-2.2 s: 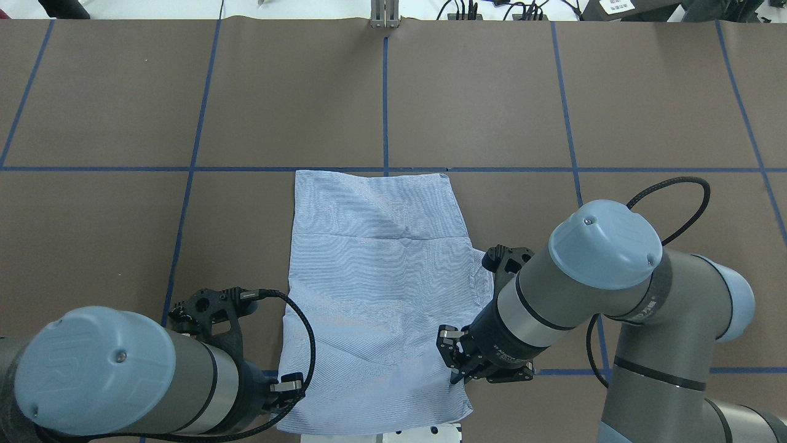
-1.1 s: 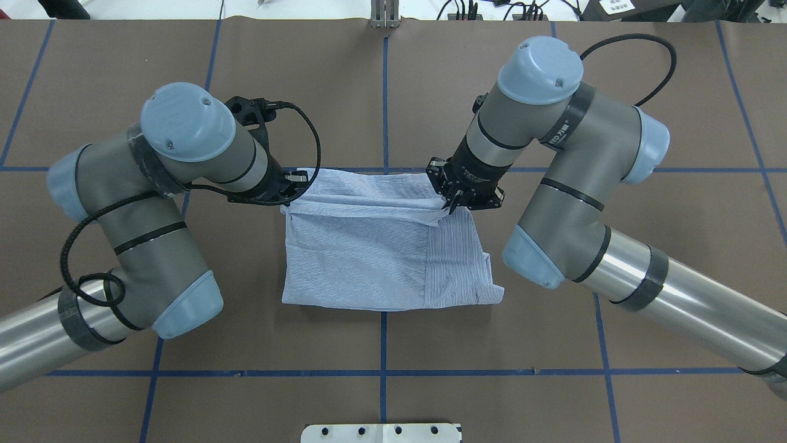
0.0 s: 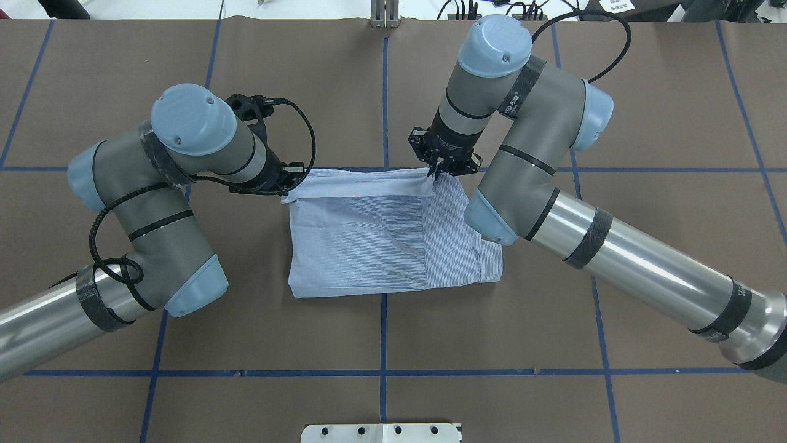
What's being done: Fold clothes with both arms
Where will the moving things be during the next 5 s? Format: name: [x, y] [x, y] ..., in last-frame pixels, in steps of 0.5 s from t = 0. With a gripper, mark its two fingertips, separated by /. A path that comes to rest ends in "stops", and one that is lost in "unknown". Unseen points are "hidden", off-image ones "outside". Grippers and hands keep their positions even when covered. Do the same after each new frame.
robot's left gripper: [284, 191]/[285, 190] [266, 188]/[299, 182] [225, 160]/[271, 151] [182, 150]/[229, 144] [175, 152]/[223, 146] [170, 146]/[218, 140] [159, 137]/[207, 130] [124, 137]/[176, 132] [13, 117]/[69, 124] outside outside
robot's right gripper: [432, 175]/[434, 176] [414, 160]/[446, 175] [385, 179]/[428, 197] [370, 222]/[415, 228] [370, 210]/[414, 208] [370, 159]/[411, 157] [365, 118]/[407, 118] [421, 98]/[468, 99] [575, 87]/[624, 78] [764, 106]/outside outside

